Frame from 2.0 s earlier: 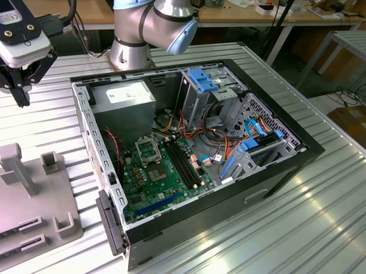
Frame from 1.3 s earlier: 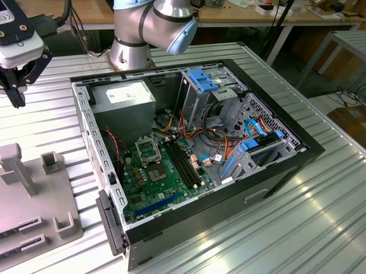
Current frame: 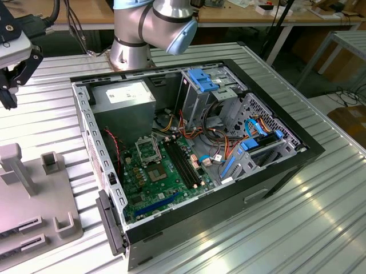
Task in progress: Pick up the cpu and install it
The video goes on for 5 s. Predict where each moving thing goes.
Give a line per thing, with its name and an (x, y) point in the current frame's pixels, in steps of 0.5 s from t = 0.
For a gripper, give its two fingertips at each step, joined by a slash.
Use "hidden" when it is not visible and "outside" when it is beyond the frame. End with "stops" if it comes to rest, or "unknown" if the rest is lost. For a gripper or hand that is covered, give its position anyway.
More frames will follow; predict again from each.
gripper: (12, 104)/(12, 104) (9, 105)/(9, 105) outside outside outside outside outside outside outside outside outside

